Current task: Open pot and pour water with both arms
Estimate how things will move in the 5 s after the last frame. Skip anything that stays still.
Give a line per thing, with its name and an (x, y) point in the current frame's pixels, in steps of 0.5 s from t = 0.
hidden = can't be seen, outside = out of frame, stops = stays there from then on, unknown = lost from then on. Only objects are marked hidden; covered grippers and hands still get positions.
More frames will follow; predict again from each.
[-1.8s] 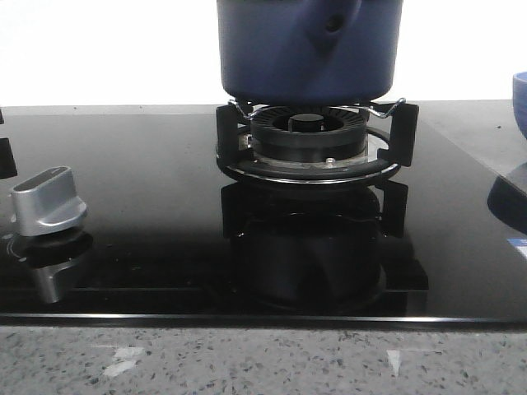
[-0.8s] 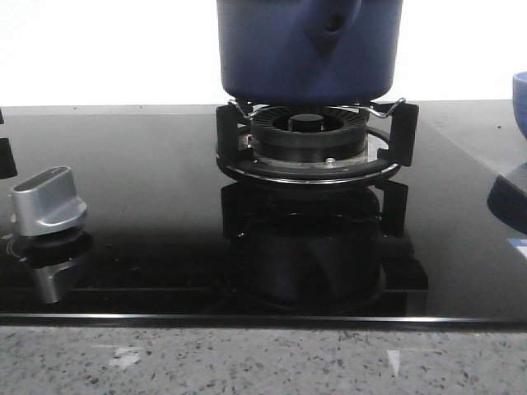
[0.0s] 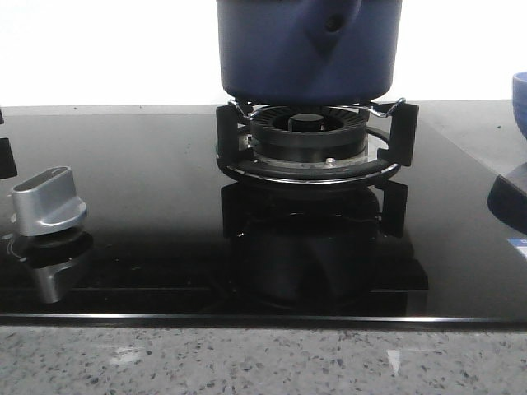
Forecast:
light blue bowl: (520, 104) (520, 104) (520, 104) (520, 104) (520, 104) (516, 103) (517, 79) (514, 25) hidden hidden hidden

